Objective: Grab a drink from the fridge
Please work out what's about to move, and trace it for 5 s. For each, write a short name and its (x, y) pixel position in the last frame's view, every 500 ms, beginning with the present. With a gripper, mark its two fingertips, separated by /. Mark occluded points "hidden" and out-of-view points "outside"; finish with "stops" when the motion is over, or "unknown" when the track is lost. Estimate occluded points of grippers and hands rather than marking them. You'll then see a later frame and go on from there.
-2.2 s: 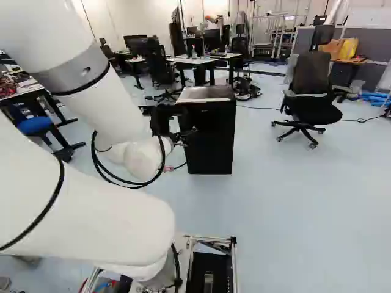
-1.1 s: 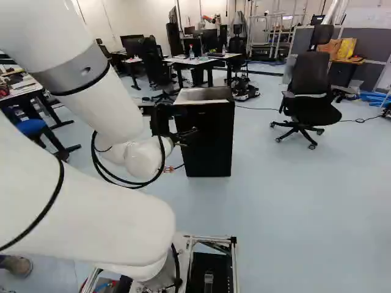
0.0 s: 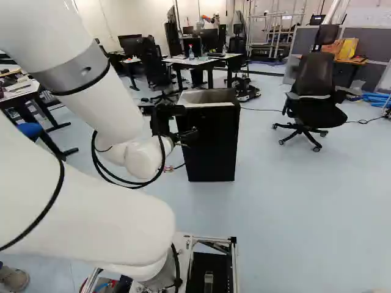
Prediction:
black gripper with orange fingertips: (166, 128)/(196, 129) (166, 128)/(196, 129) (166, 128)/(196, 129) (166, 127)/(196, 128) (164, 122)/(193, 125) (161, 115)/(189, 119) (159, 111)/(186, 116) (157, 108)/(182, 115) (155, 106)/(180, 114) (153, 106)/(177, 114) (152, 107)/(174, 117)

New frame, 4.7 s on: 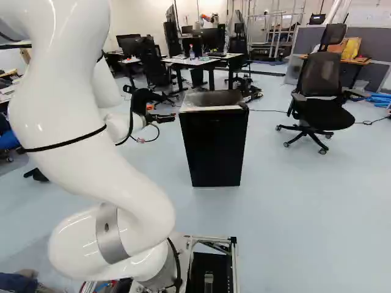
black gripper with orange fingertips: (153, 106)/(175, 115) (152, 108)/(173, 118) (156, 111)/(174, 123) (160, 114)/(177, 126) (165, 114)/(181, 127) (169, 113)/(183, 126) (172, 113)/(185, 125) (174, 114)/(187, 126) (175, 116)/(188, 126) stops

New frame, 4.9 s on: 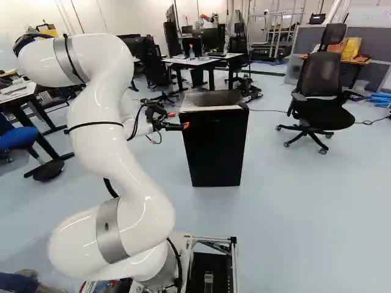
black mini fridge door: (215, 147) (215, 147) (215, 147) (215, 148) (215, 148) (215, 151) (215, 153) stops
black gripper with orange fingertips: (176, 114)/(189, 124) (178, 114)/(191, 123) (179, 114)/(193, 123) (180, 114)/(194, 124) (181, 114)/(195, 125) (181, 118)/(194, 128) (180, 122)/(193, 132) (181, 123)/(193, 134) (182, 123)/(194, 135) (183, 124)/(195, 136) (183, 125)/(196, 138)

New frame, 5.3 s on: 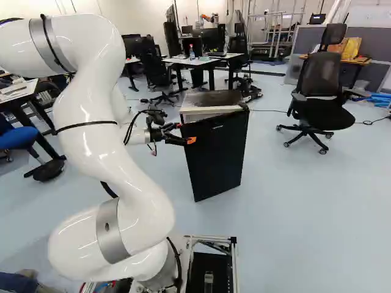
black mini fridge door: (216, 156) (217, 158) (219, 161) (222, 163) (226, 166) (232, 168) (237, 170) (242, 171) (250, 171) (260, 170) (267, 169)
black gripper with orange fingertips: (184, 126)/(196, 139) (186, 128)/(198, 143) (190, 133)/(200, 150) (197, 136)/(204, 156) (208, 141)/(210, 162) (219, 146)/(216, 168) (231, 147)/(225, 169) (243, 148)/(233, 171) (257, 147)/(246, 169) (271, 145)/(258, 167) (280, 144)/(267, 166)

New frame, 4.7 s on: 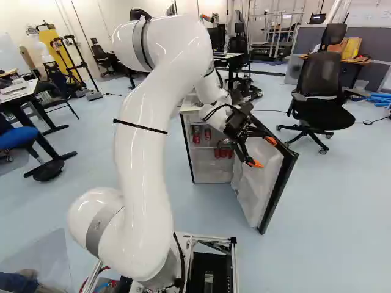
black gripper with orange fingertips: (276, 144)/(263, 167) (283, 143)/(270, 165) (279, 137)/(274, 159) (269, 129)/(273, 150) (254, 123)/(266, 140) (235, 121)/(252, 134) (223, 122)/(243, 132) (211, 122)/(233, 129) (199, 122)/(223, 126) (201, 126)/(223, 130) (203, 131)/(223, 134)

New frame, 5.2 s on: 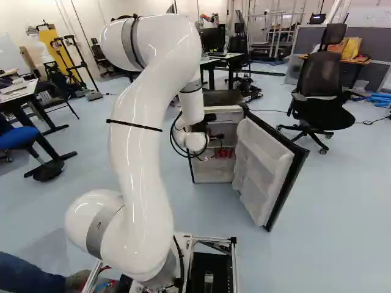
black gripper with orange fingertips: (203, 133)/(224, 136) (203, 138)/(222, 141) (202, 143)/(221, 146) (201, 146)/(219, 149) (201, 146)/(219, 148) (203, 145)/(220, 148) (204, 145)/(221, 148) (205, 145)/(222, 148) stops

